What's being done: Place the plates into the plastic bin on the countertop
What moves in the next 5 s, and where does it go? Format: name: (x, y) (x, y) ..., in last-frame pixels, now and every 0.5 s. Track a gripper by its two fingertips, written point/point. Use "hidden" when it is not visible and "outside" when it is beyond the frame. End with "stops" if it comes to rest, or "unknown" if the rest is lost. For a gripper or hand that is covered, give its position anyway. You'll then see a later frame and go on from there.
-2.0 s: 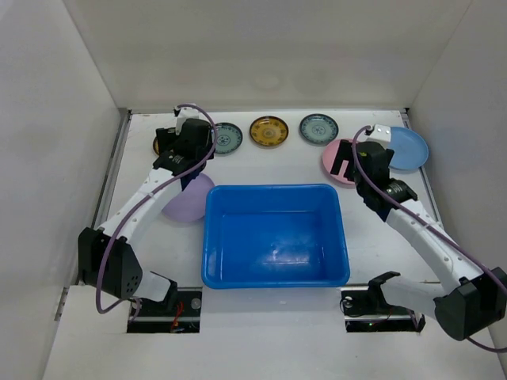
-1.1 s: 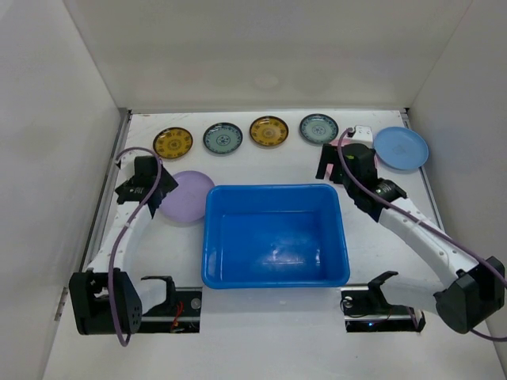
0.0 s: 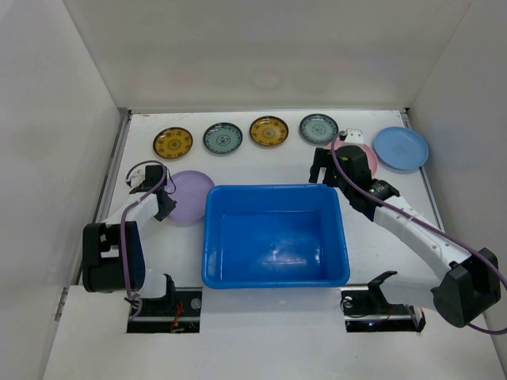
purple plate: (188, 196) (169, 184) (219, 141) (267, 213) (267, 231) (267, 236) (267, 236) (267, 236) (267, 236) (267, 236) hidden
pink plate: (349, 161) (349, 161) (349, 161) (349, 161) (349, 161) (349, 161) (349, 160) (341, 148) (301, 145) (274, 215) (265, 236)
robot's left gripper: (164, 214)/(166, 212) (146, 203)/(147, 202) (179, 147)/(180, 146) (238, 199)/(239, 199) (241, 215)/(245, 216) (235, 188)/(262, 198) (195, 168)/(228, 170) (171, 174)/(203, 170) (168, 173)/(199, 165) (167, 170)/(196, 159) (167, 170)/(196, 159)
robot's right gripper: (312, 169)/(339, 171) (312, 169)/(339, 171) (332, 158)/(358, 165) (373, 152)/(396, 170) (378, 164)/(394, 183) (370, 176)/(380, 189) (368, 173)/(372, 178) (371, 161)/(372, 162) (322, 152)/(322, 153) (293, 212)/(294, 211) (282, 227)/(300, 221)

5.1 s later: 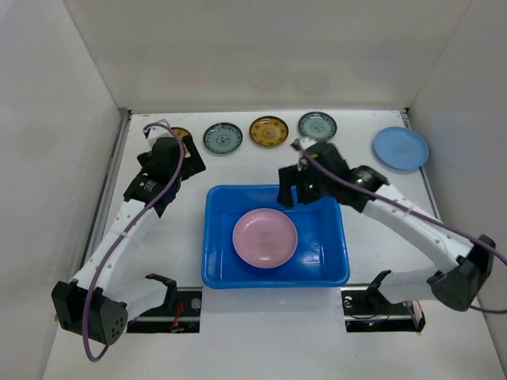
light blue plate: (401, 148) (401, 148) (400, 147) (386, 131) (372, 115) (336, 107) (280, 158) (266, 221) (265, 234) stops
robot's left gripper: (167, 170)/(196, 159) (167, 173)/(196, 161) (161, 180)/(190, 167) (156, 182)/(184, 167) (150, 184)/(178, 169) (149, 183)/(177, 168) (157, 178)/(185, 165) (160, 178)/(187, 165) (162, 176)/(188, 162) (160, 182)/(174, 162) (167, 172)/(170, 157)
robot's right gripper: (280, 199)/(301, 192) (372, 151)/(383, 168) (392, 161)/(392, 179) (394, 159)/(392, 171) (390, 160)/(390, 160) (345, 125)/(345, 126) (292, 199)/(292, 199) (294, 223)/(296, 223) (278, 230)/(299, 223) (282, 215)/(304, 208) (293, 207)/(315, 202)

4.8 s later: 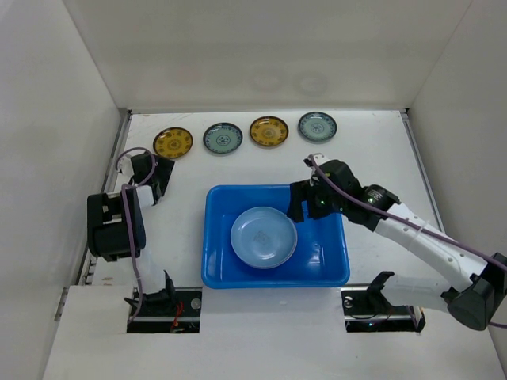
small yellow patterned plate: (173, 142) (173, 142) (175, 136) (209, 167) (244, 198) (266, 223) (265, 227) (264, 230) stops
small green patterned plate: (317, 127) (317, 127) (317, 127) (317, 127) (317, 127) (317, 127) (317, 127) (317, 127) (317, 127) (314, 122) (317, 99)
robot's left gripper: (166, 180)/(172, 162) (168, 161)/(170, 149) (170, 152)/(170, 151) (172, 134)/(172, 133) (228, 163)/(228, 163) (245, 218)/(246, 218) (237, 223)/(248, 225) (225, 194)/(253, 200) (191, 170)/(220, 166) (170, 180)/(198, 170) (163, 190)/(190, 178)
robot's right gripper: (288, 213)/(310, 207) (298, 203)/(320, 200) (302, 200)/(324, 198) (314, 196)/(336, 196) (334, 185)/(355, 193) (333, 178)/(352, 188) (342, 151)/(356, 165) (337, 134)/(346, 147) (331, 130)/(336, 142) (326, 133)/(326, 133) (328, 118)/(328, 118)

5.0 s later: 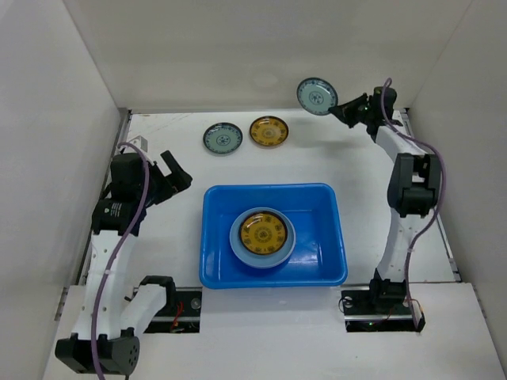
small green patterned plate: (317, 97) (268, 152) (266, 213) (264, 234) stops
small green patterned plate: (223, 139) (223, 139) (223, 139) (223, 139) (223, 139) (223, 138) (225, 135) (220, 128) (243, 117) (264, 226) (260, 231)
robot's left gripper: (163, 190)/(190, 177) (162, 185)/(185, 167) (167, 179)/(189, 161) (176, 178)/(198, 161) (189, 169)/(207, 153) (205, 155)/(213, 144) (214, 146)/(214, 144) (205, 134)/(206, 133) (224, 128)/(225, 128) (246, 219)/(247, 219) (241, 224)/(243, 225)
robot's right gripper: (330, 110)/(330, 110) (290, 154)/(290, 154) (287, 208)/(287, 208) (276, 229)/(288, 226) (280, 214)/(302, 206) (291, 212)/(314, 207) (298, 208)/(321, 206) (312, 201)/(334, 202) (330, 186)/(352, 191) (330, 176)/(351, 183) (328, 172)/(348, 179)

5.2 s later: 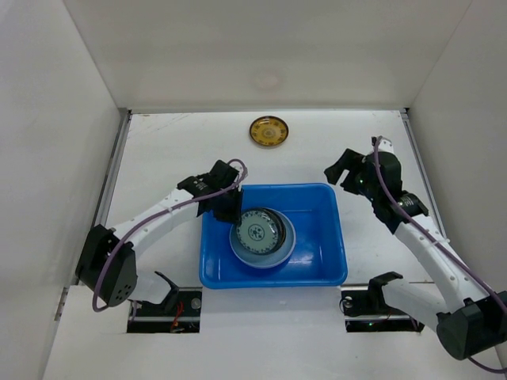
small yellow patterned plate: (269, 131) (269, 131) (269, 131) (268, 131) (268, 131) (266, 120) (263, 117) (264, 158) (268, 224) (265, 228) (264, 229)
robot's left gripper: (238, 222)/(241, 222) (233, 212)/(257, 218) (211, 181)/(240, 184) (183, 187)/(212, 181) (172, 196)/(200, 186) (162, 206)/(191, 195) (163, 203)/(190, 189) (158, 190)/(182, 173) (152, 186)/(177, 169) (152, 192)/(177, 175) (152, 195)/(176, 177)
robot's right gripper: (327, 170)/(347, 177) (321, 149)/(340, 158) (292, 136)/(303, 145) (284, 135)/(291, 146) (282, 133)/(284, 140) (277, 135)/(277, 135) (275, 103)/(276, 104) (283, 175)/(283, 176) (288, 222)/(288, 222) (283, 224)/(285, 224) (273, 223)/(291, 222)

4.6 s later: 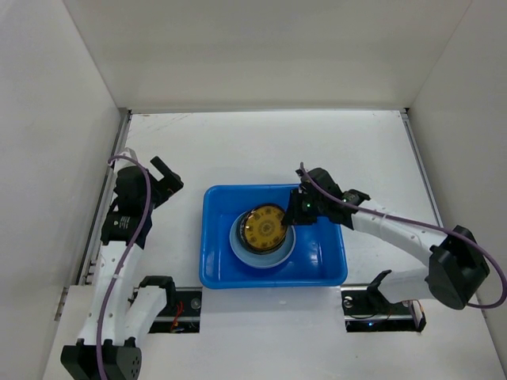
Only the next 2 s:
robot's left gripper: (152, 193)/(177, 176) (152, 196)/(176, 179) (141, 192)/(167, 174) (118, 205)/(146, 186) (110, 207)/(138, 185)
robot's right gripper: (281, 223)/(284, 223) (272, 224)/(292, 221) (293, 191)/(320, 183) (363, 181)/(394, 188) (360, 179)/(391, 186)

